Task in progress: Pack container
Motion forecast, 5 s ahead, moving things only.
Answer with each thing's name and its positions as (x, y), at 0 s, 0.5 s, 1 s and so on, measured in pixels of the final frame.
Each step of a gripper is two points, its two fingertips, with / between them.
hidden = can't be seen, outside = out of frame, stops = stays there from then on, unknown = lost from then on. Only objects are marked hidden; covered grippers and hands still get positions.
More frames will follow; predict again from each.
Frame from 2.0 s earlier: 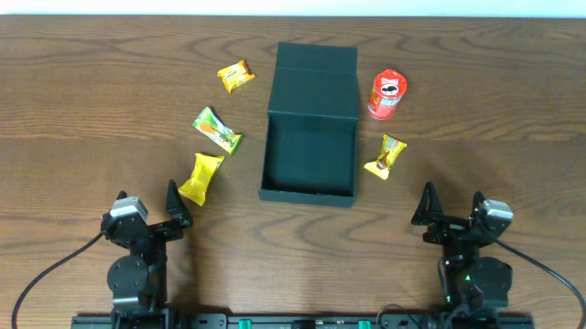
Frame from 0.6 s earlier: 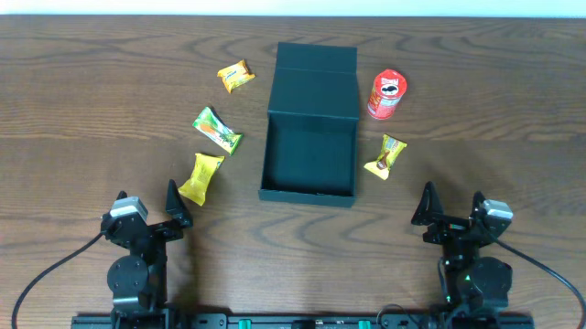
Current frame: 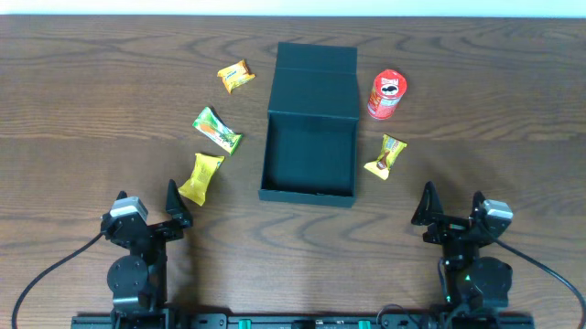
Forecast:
red Pringles can: (386, 94) (386, 94) (386, 94) (386, 94) (386, 94) (386, 94) (386, 94) (386, 94) (377, 93) (349, 91) (320, 128)
left gripper: (122, 192)/(172, 180) (114, 190)/(164, 175) (63, 150)/(131, 136) (85, 61)/(163, 61) (181, 80)/(234, 82) stops
right gripper: (429, 182)/(479, 192) (429, 182)/(479, 193) (481, 128)/(549, 148) (439, 63)/(510, 87) (390, 77)/(441, 101) (370, 71)/(414, 93) (368, 71)/(409, 94) (370, 79)/(403, 98) (369, 71)/(397, 90) (353, 63)/(377, 83) (321, 96)/(348, 112)

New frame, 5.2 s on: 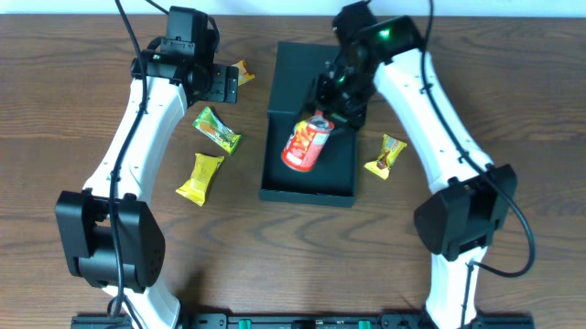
red Pringles can: (308, 143) (300, 159) (295, 151) (298, 139) (291, 137) (285, 135) stops
left gripper: (181, 81)/(232, 84) (181, 85)/(231, 89) (181, 86)/(231, 90) (181, 86)/(231, 90) (181, 86)/(231, 90) (181, 86)/(231, 90) (181, 86)/(231, 90) (181, 88)/(231, 93) (181, 91)/(230, 97) stops
right gripper: (309, 110)/(336, 124) (301, 129)/(326, 145) (303, 123)/(323, 146) (311, 109)/(331, 134) (309, 99)/(332, 125) (307, 90)/(333, 117) (322, 92)/(356, 107) (344, 141)/(381, 150) (342, 155)/(378, 163) (330, 139)/(368, 141) (392, 128)/(425, 136)

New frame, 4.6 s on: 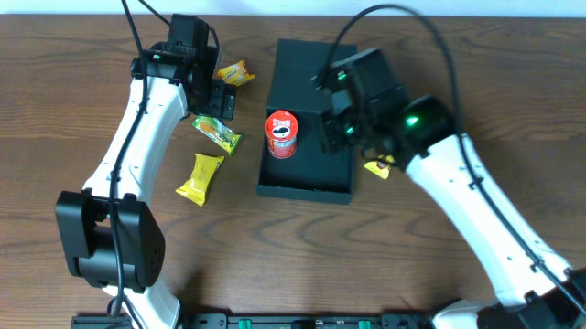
right gripper: (328, 135)/(366, 137) (408, 126)/(439, 135) (337, 115)/(350, 128) (325, 120)/(336, 131) (313, 124)/(322, 134) (301, 129)/(309, 137) (303, 121)/(312, 131) (290, 126)/(299, 133) (294, 126)/(301, 133) (299, 128)/(306, 135) (313, 127)/(320, 134)

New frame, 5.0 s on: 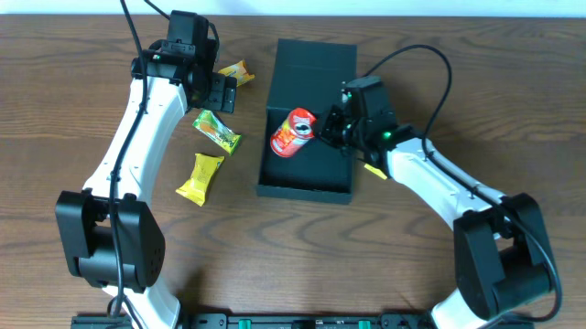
red Pringles can: (293, 133) (304, 137) stops
yellow and brown snack packet: (385, 156) (385, 156) (385, 156) (385, 156) (385, 156) (385, 156) (387, 158) (388, 161) (384, 144) (354, 139) (339, 152)
right gripper: (313, 127)/(320, 134) (334, 133)/(342, 140) (356, 143)/(382, 158) (370, 153)/(408, 174) (369, 150)/(404, 171) (370, 150)/(401, 170) (373, 154)/(399, 170) (375, 157)/(397, 171) (372, 138)/(394, 146) (343, 134)/(365, 136) (327, 148)/(349, 148)

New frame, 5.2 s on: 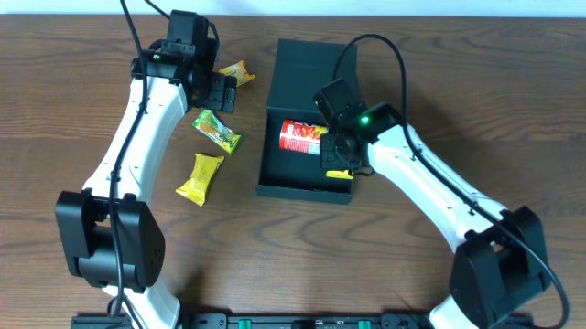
yellow and brown snack packet: (341, 157) (326, 163) stops
left gripper: (180, 90)/(230, 95) (180, 90)/(230, 94) (179, 80)/(228, 86) (194, 61)/(232, 84) (211, 54)/(233, 85) (221, 58)/(236, 80) (223, 63)/(235, 82) (215, 65)/(235, 86) (203, 63)/(246, 72) (201, 67)/(249, 69) (204, 75)/(252, 75)
right gripper: (329, 153)/(351, 154) (325, 148)/(358, 150) (337, 111)/(374, 113) (365, 77)/(403, 82) (367, 85)/(405, 87) (367, 87)/(405, 88) (366, 87)/(405, 88) (365, 87)/(406, 88) (362, 90)/(410, 91) (356, 90)/(415, 91) (353, 87)/(418, 90)

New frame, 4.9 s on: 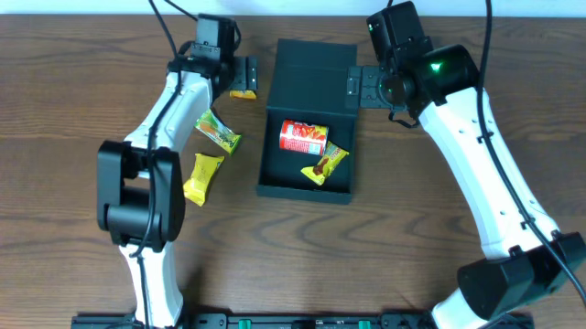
left gripper: (203, 74)/(252, 74) (208, 78)/(254, 78) (219, 82)/(262, 84) (222, 84)/(261, 86) (228, 84)/(255, 86) (230, 83)/(252, 85) (220, 72)/(246, 73) (219, 74)/(249, 75) (219, 79)/(255, 81) (222, 83)/(257, 85) (229, 85)/(251, 87)

